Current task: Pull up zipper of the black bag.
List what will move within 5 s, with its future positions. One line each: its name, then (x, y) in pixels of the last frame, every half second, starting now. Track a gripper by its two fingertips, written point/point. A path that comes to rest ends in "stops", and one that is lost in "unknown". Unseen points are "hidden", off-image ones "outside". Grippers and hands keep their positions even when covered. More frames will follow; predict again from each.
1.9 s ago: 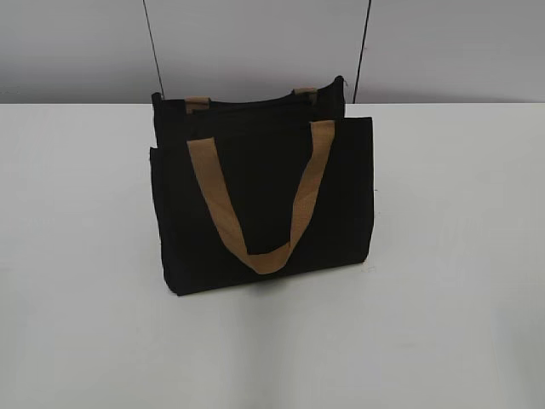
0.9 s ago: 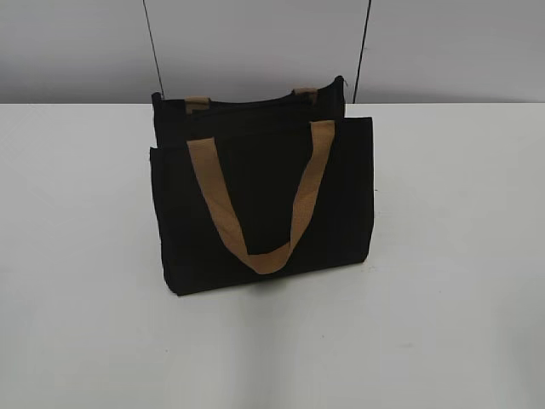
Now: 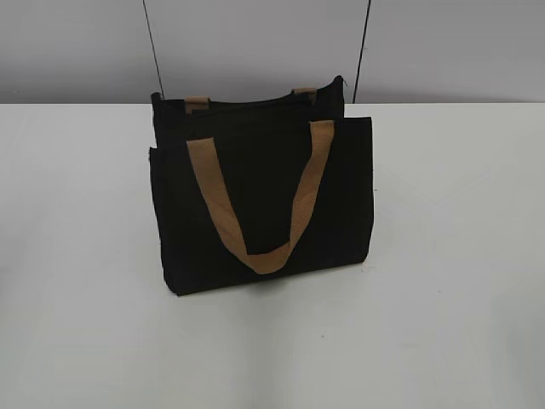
metal zipper pull with ring: hidden hidden hidden hidden hidden hidden hidden hidden hidden (135, 85) (158, 103)
robot's left gripper: outside outside (21, 93)/(40, 102) (58, 120)/(102, 154) (127, 185)/(146, 215) (155, 195)/(169, 223) (174, 193)/(188, 220) (180, 205)/(183, 211) (179, 198)/(179, 199) (128, 100)/(129, 100) (95, 63)/(96, 64)

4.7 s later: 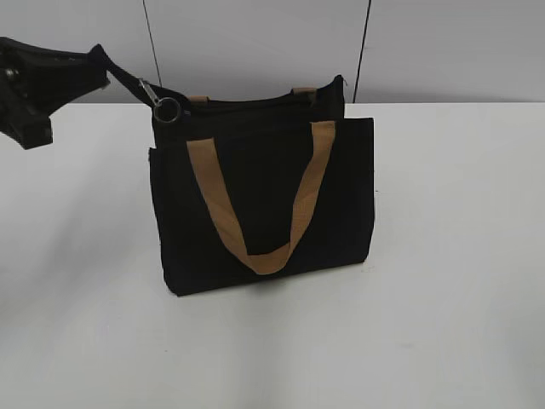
metal zipper pull with ring: (161, 103) (156, 104) (151, 103) (147, 99) (145, 99) (147, 101) (149, 102) (149, 104) (148, 104) (145, 104) (142, 102)
robot's left gripper: (104, 70)/(106, 71) (95, 64)/(96, 65) (94, 58)/(95, 58) (93, 50)/(94, 51) (92, 55)/(93, 56) (93, 58)/(94, 59) (94, 60)/(95, 61) (94, 63)/(95, 64) (94, 64)/(95, 65) (93, 65)/(94, 66) (89, 65)/(90, 66)
robot's right gripper: outside outside outside outside outside (498, 95)/(533, 79) (285, 128)/(318, 106) (158, 126)/(190, 98) (139, 123)/(171, 95) (139, 132)/(170, 106) (129, 140)/(154, 119)

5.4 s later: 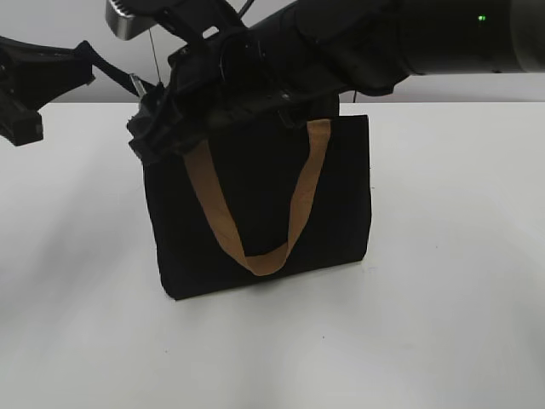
black tote bag with brown handles: (257, 189) (257, 189) (255, 187) (263, 183) (262, 182) (259, 183) (257, 184) (254, 189) (251, 194) stops
metal zipper pull with ring: (143, 100) (142, 102) (158, 84) (215, 93) (264, 97) (320, 83) (332, 83) (322, 91) (309, 104) (302, 111) (302, 111)
robot's left gripper: (89, 65)/(90, 66) (89, 65)/(90, 66) (85, 58)/(86, 59) (87, 59)/(88, 60) (83, 55)/(84, 56) (81, 52)/(82, 53) (79, 50)/(80, 51) (76, 46)/(77, 47) (53, 16)/(69, 24) outside/(37, 48) outside/(22, 180)
robot's right gripper: (137, 128)/(156, 112) (147, 119)/(147, 119) (174, 101)/(174, 101) (231, 110)/(231, 110) (283, 114)/(283, 114) (332, 101)/(332, 101) (348, 98)/(348, 98) (339, 99)/(361, 92) (331, 102)/(370, 89) (333, 103)/(371, 89) (408, 95)/(450, 88)

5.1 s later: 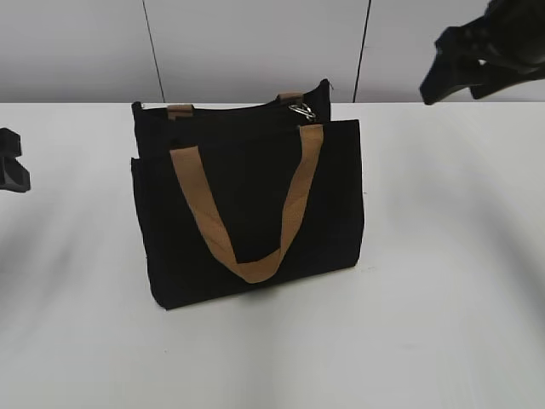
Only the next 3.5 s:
robot's left gripper: outside/(32, 182) outside/(33, 191) outside outside outside stops
robot's right gripper: (431, 100)/(475, 96) outside outside outside outside stops

